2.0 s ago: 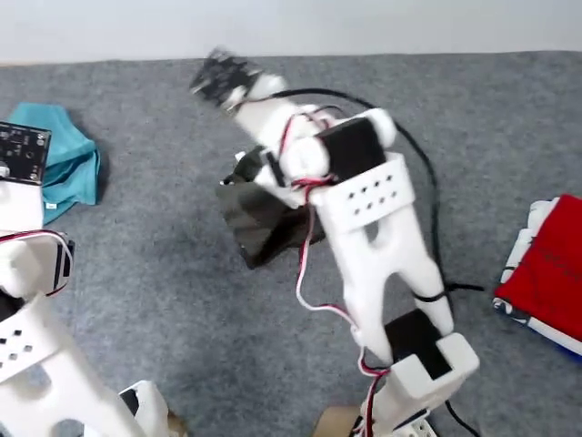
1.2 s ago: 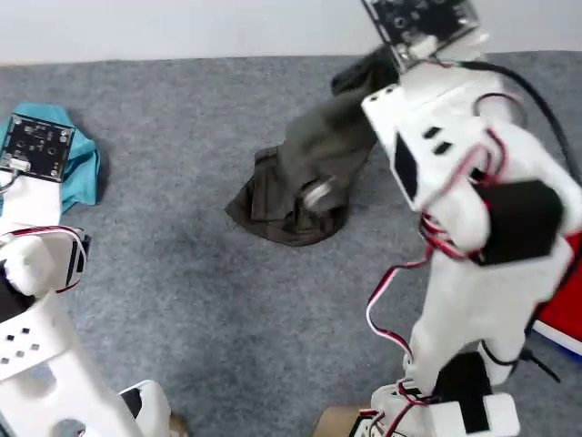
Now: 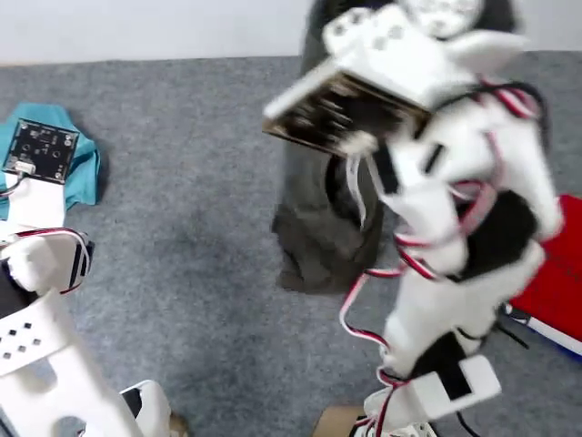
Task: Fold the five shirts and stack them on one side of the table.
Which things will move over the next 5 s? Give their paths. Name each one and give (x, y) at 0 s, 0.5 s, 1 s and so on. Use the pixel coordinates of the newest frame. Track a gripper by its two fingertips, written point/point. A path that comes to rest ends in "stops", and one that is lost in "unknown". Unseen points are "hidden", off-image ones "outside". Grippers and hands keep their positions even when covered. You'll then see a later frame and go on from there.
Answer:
dark olive printed T-shirt: (335, 162) (313, 191) (291, 221) (283, 241) (298, 249) (309, 255) (310, 255) (311, 255) (312, 248) (313, 236) (300, 185)
left gripper: (44, 225)/(64, 228) (62, 227)/(83, 231) (80, 228)/(102, 235) (105, 235)/(128, 244) (141, 247)/(164, 263) (173, 258)/(194, 278) (186, 257)/(199, 278) (199, 256)/(204, 278) (206, 222)/(209, 240) (207, 167)/(214, 175) (135, 112)/(143, 118)
right gripper: outside outside outside (340, 152)/(349, 146) (382, 165)/(390, 158) (414, 175)/(422, 168) (412, 174)/(420, 168) (410, 173)/(418, 167) (411, 170)/(420, 164) (415, 166)/(424, 159) (480, 107)/(491, 102)

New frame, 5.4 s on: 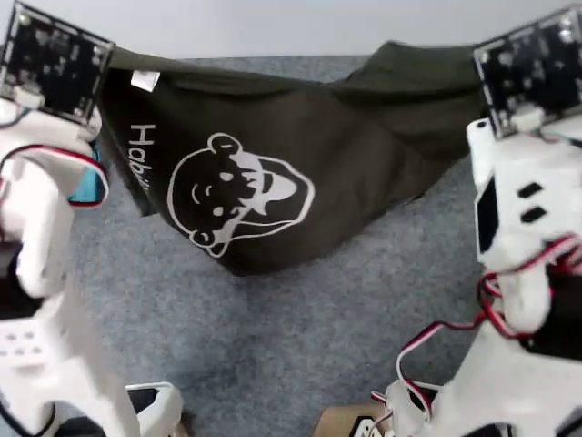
dark olive printed T-shirt: (289, 144) (326, 159) (351, 173) (349, 179) (340, 221) (329, 229) (325, 220) (325, 236) (327, 259) stops
left gripper: (76, 68)/(86, 73) (47, 98)/(58, 102) (35, 126)/(47, 137) (13, 106)/(25, 129) (5, 147)/(11, 174) (51, 150)/(57, 168) (113, 155)/(121, 165) (139, 190)/(150, 202) (151, 225)/(169, 245) (188, 242)/(200, 271) (208, 245)/(216, 277)
right gripper: (532, 59)/(545, 56) (548, 20)/(564, 18) outside outside outside (546, 46)/(560, 46) (505, 62)/(518, 61) (469, 97)/(480, 94) (452, 137)/(463, 133) (449, 145)/(459, 141) (449, 145)/(459, 141)

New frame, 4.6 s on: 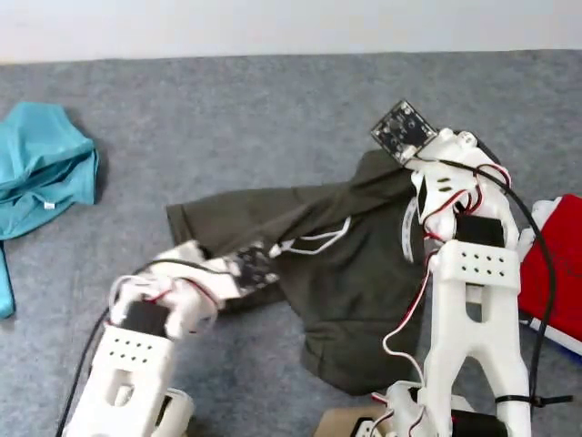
dark olive printed T-shirt: (327, 263) (327, 263) (327, 263) (327, 263) (327, 263) (328, 263) (329, 261) (329, 261) (330, 255) (331, 246) (333, 236)
left gripper: (196, 244)/(206, 276) (211, 245)/(218, 278) (214, 247)/(222, 276) (216, 249)/(225, 273) (216, 250)/(223, 272) (215, 255)/(221, 272) (216, 260)/(222, 268) (216, 261)/(221, 268) (212, 248)/(218, 255) (207, 227)/(213, 233) (202, 205)/(208, 211)
right gripper: (449, 145)/(459, 141) (449, 145)/(459, 141) (451, 144)/(461, 141) (452, 144)/(462, 140) (452, 144)/(462, 140) (452, 144)/(462, 140) (452, 144)/(462, 140) (452, 144)/(462, 140) (457, 138)/(468, 134) (466, 127)/(477, 123) (475, 117)/(486, 113)

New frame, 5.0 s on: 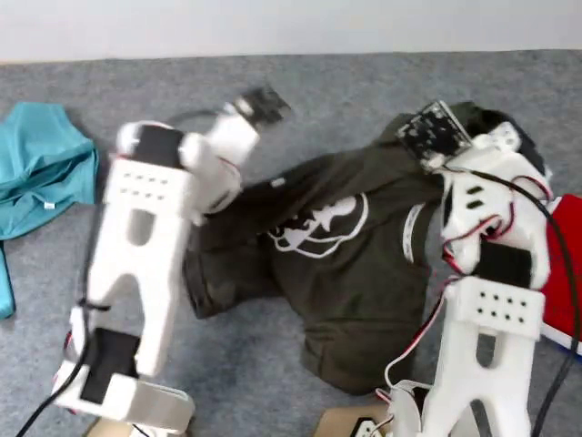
dark olive printed T-shirt: (333, 236) (318, 193) (303, 150) (307, 164) (315, 192) (319, 209) (306, 211) (291, 213) (293, 193) (296, 160) (301, 183)
left gripper: (202, 205)/(208, 211) (112, 127)/(120, 138) (22, 48)/(32, 65) (2, 64)/(10, 81) (1, 104)/(4, 120) (0, 138)/(2, 154) (53, 140)/(58, 152) (118, 135)/(126, 143) (145, 93)/(153, 100) (153, 62)/(160, 69) (163, 108)/(170, 115)
right gripper: (475, 117)/(486, 113) outside outside outside outside outside outside (434, 85)/(444, 80) (431, 40)/(441, 36) (436, 13)/(447, 7) (427, 54)/(436, 49)

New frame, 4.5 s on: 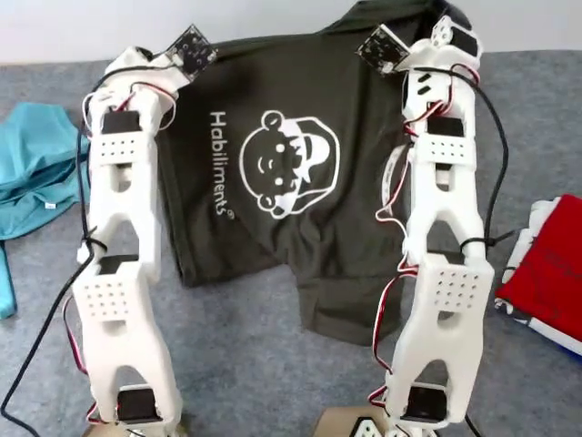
dark olive printed T-shirt: (296, 160) (301, 183) (306, 206) (307, 218) (309, 231) (310, 235) stops
left gripper: (153, 62)/(160, 69) (163, 108)/(170, 115) (173, 155)/(179, 161) (175, 184)/(181, 190) (176, 214)/(183, 219) (176, 227)/(183, 232) (177, 236)/(183, 241) (178, 243)/(184, 249) (178, 247)/(185, 255) (175, 234)/(185, 251) (168, 227)/(185, 240)
right gripper: (436, 13)/(447, 7) (427, 54)/(436, 49) (417, 95)/(426, 90) (421, 130)/(429, 126) (425, 166)/(433, 162) (422, 195)/(431, 191) (420, 211)/(428, 207) (418, 224)/(426, 221) (416, 231)/(428, 226) (416, 216)/(445, 205) (417, 213)/(449, 209)

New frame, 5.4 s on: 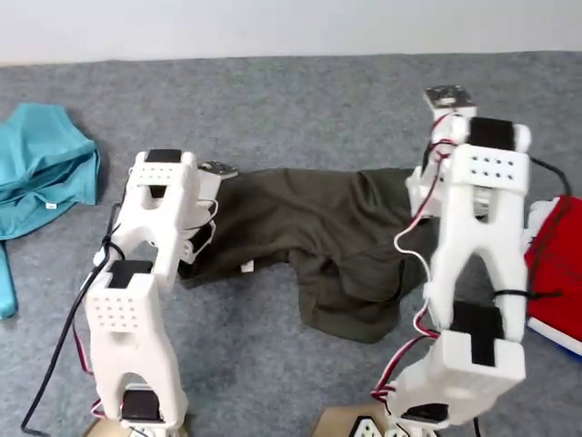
left gripper: (171, 259)/(185, 274) (159, 251)/(167, 259) (156, 244)/(164, 252) (158, 234)/(179, 251) (168, 244)/(186, 259) (168, 250)/(176, 257) (170, 221)/(178, 228) (153, 193)/(170, 208) (158, 222)/(171, 242) (161, 243)/(172, 260) (162, 255)/(170, 263)
right gripper: (426, 218)/(453, 217) (442, 220)/(467, 220) stops

